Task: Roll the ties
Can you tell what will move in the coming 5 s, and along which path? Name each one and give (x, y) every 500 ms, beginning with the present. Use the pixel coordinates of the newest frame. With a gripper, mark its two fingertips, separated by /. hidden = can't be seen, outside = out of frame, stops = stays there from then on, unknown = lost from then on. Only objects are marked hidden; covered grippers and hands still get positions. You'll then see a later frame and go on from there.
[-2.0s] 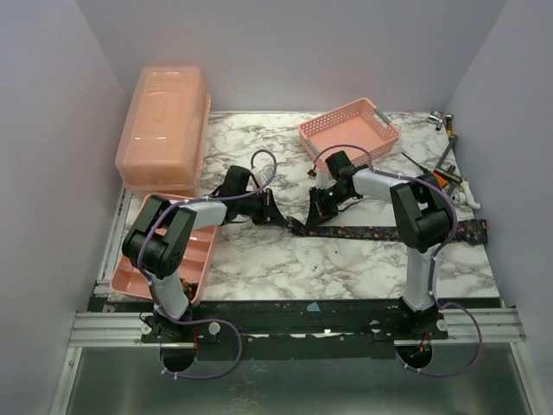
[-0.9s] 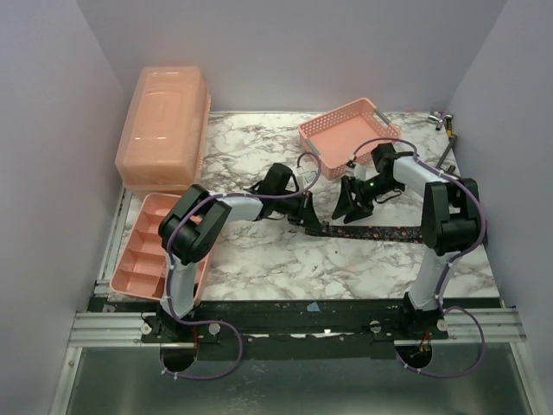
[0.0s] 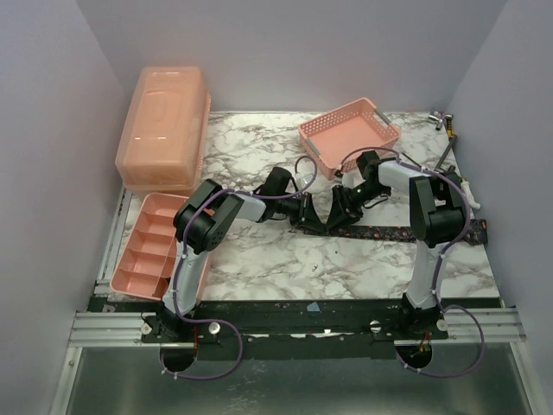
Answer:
robot's left gripper: (324, 230)/(325, 229) (312, 220)/(321, 230) (311, 220)/(318, 244) (321, 213)/(326, 237) (310, 235)/(313, 252) (320, 234)/(323, 253) (317, 238)/(317, 245) (303, 230)/(306, 247) (309, 233)/(310, 245) (326, 233)/(327, 243) (324, 234)/(325, 241)
robot's right gripper: (327, 226)/(333, 228) (335, 229)/(335, 229) (337, 228)/(337, 228) (337, 230)/(337, 230) (333, 241)/(333, 241) (330, 241)/(330, 241) (330, 236)/(330, 236) (331, 237)/(331, 237) (331, 237)/(331, 237) (330, 237)/(330, 237) (331, 233)/(334, 233)

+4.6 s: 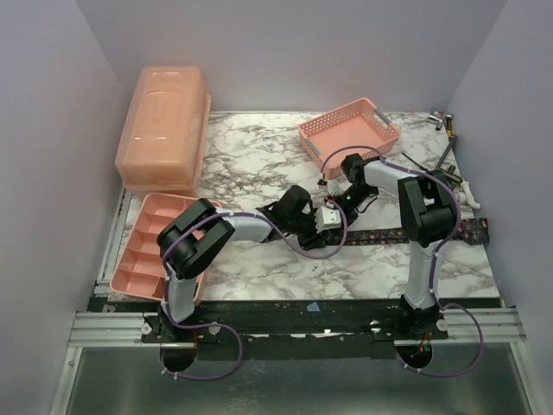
robot's left gripper: (325, 235)/(326, 246) (324, 234)/(325, 241) (323, 233)/(324, 240) (322, 232)/(324, 241) (321, 231)/(324, 246) (320, 224)/(326, 249) (323, 233)/(326, 248) (324, 234)/(325, 251) (329, 235)/(331, 250) stops
robot's right gripper: (330, 237)/(330, 237) (336, 228)/(339, 228) (330, 231)/(334, 233) (331, 229)/(331, 229) (338, 233)/(338, 233) stops

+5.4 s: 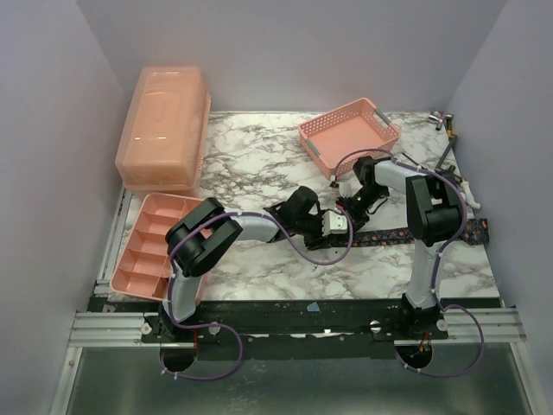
robot's left gripper: (331, 235)/(331, 247) (318, 232)/(321, 249) (325, 238)/(327, 250) (328, 228)/(330, 239) (329, 229)/(330, 238) (328, 229)/(329, 238) (319, 234)/(321, 245) (320, 234)/(323, 245) (321, 234)/(323, 244) (306, 234)/(311, 253) (310, 230)/(315, 247)
robot's right gripper: (341, 239)/(341, 239) (342, 245)/(342, 245) (341, 245)/(341, 245) (326, 239)/(326, 239) stops

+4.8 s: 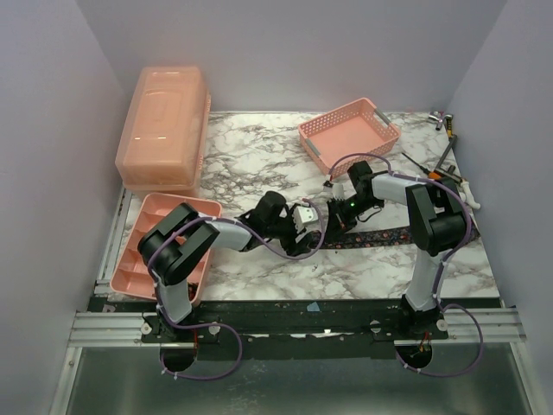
robot's left gripper: (306, 231)/(311, 250) (315, 238)/(317, 248) (313, 237)/(315, 249) (325, 233)/(327, 243) (323, 239)/(325, 249) (324, 237)/(326, 249) (327, 236)/(329, 248) (315, 234)/(318, 247) (330, 235)/(332, 245) (323, 238)/(325, 247) (323, 236)/(324, 242)

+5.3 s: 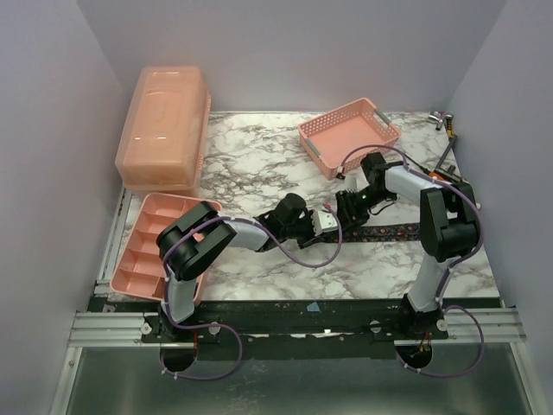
robot's left gripper: (322, 234)/(323, 239) (322, 234)/(323, 239) (319, 229)/(322, 243) (311, 230)/(316, 251) (326, 229)/(330, 246) (326, 235)/(327, 241) (318, 230)/(321, 248) (327, 234)/(329, 245) (336, 233)/(338, 243) (332, 234)/(333, 242) (331, 236)/(332, 243)

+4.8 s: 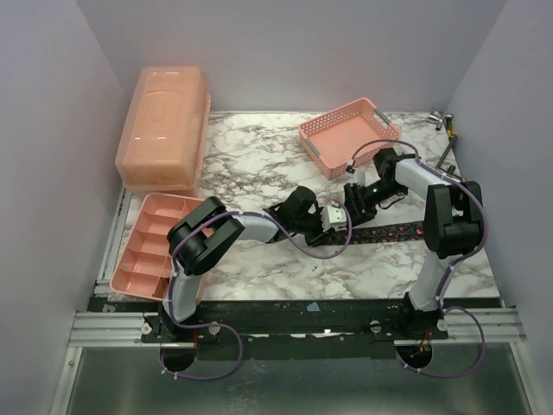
robot's left gripper: (331, 235)/(332, 242) (330, 236)/(331, 243) (326, 228)/(329, 248) (334, 232)/(335, 242) (330, 229)/(330, 245) (320, 228)/(323, 245) (336, 228)/(337, 238) (336, 231)/(338, 240) (334, 232)/(335, 239) (331, 229)/(332, 236) (330, 229)/(331, 236)
robot's right gripper: (339, 226)/(346, 227) (336, 231)/(336, 231) (338, 237)/(338, 237) (337, 235)/(337, 235) (338, 235)/(338, 235) (337, 236)/(337, 236) (337, 235)/(337, 235) (337, 235)/(337, 235) (348, 223)/(356, 221) (368, 234)/(372, 226) (346, 211)/(353, 208)

